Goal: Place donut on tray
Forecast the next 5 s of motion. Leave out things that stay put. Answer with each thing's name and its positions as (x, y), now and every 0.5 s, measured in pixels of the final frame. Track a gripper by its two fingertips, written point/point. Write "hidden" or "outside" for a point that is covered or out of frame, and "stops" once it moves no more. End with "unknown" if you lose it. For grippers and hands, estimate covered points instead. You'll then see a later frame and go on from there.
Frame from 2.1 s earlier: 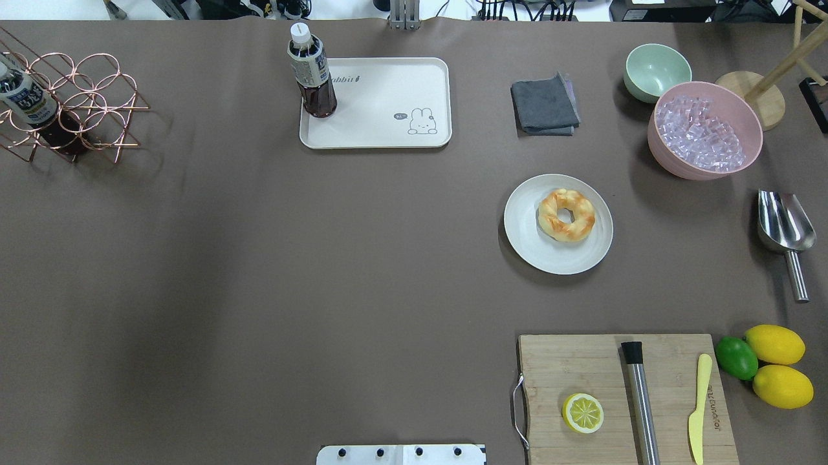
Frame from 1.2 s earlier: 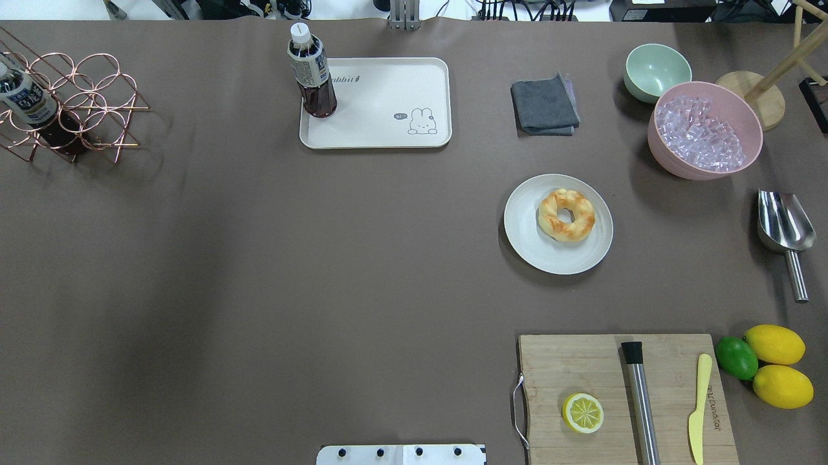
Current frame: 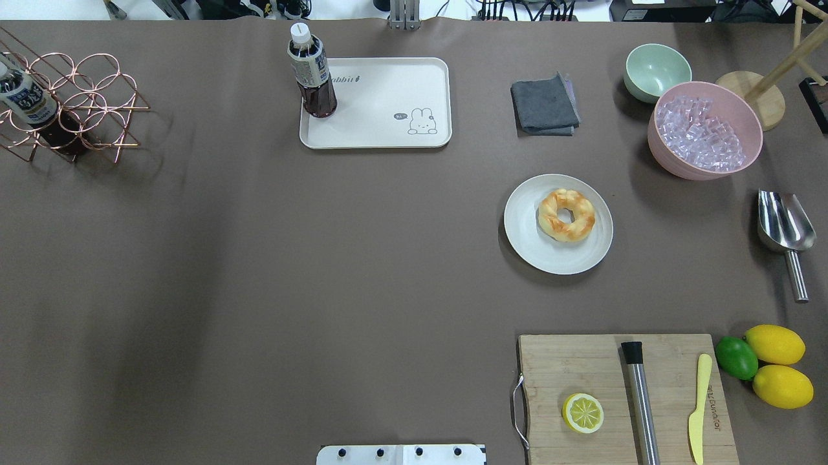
black robot gripper: outside outside outside outside outside outside outside outside (796, 208)/(780, 216) (677, 208)/(668, 217) (611, 230)/(605, 236)

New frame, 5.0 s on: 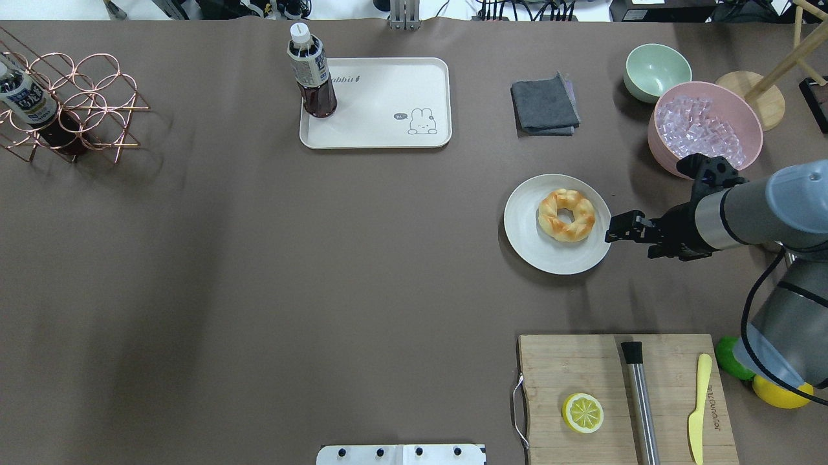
white round plate: (559, 223) (559, 223) (559, 223) (557, 225) (544, 241) (533, 230) (492, 192) (444, 152) (417, 119) (406, 109) (396, 98)
golden donut: (567, 216) (567, 216) (567, 216) (563, 217) (531, 232) (516, 225) (477, 185) (432, 146) (405, 113) (397, 103) (388, 94)
black robot gripper: (611, 230)/(605, 236) (584, 236)/(583, 246) (580, 238)/(580, 250) (585, 240)/(586, 253) (584, 237)/(590, 246) (577, 225)/(581, 234) (538, 191)/(541, 201) (484, 151)/(488, 162) (447, 112)/(451, 123) (433, 100)/(438, 110) (419, 87)/(424, 96)

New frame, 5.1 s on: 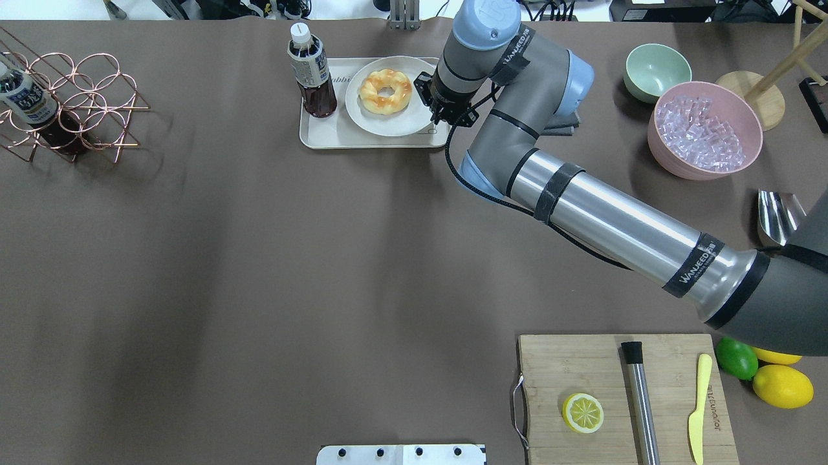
black robot gripper: (415, 84)/(420, 93) (409, 81)/(414, 90) (406, 78)/(411, 87) (401, 76)/(409, 95) (405, 71)/(414, 98) (471, 83)/(475, 107) (592, 101)/(589, 122) (712, 138)/(704, 156) (811, 181)/(801, 192) outside outside

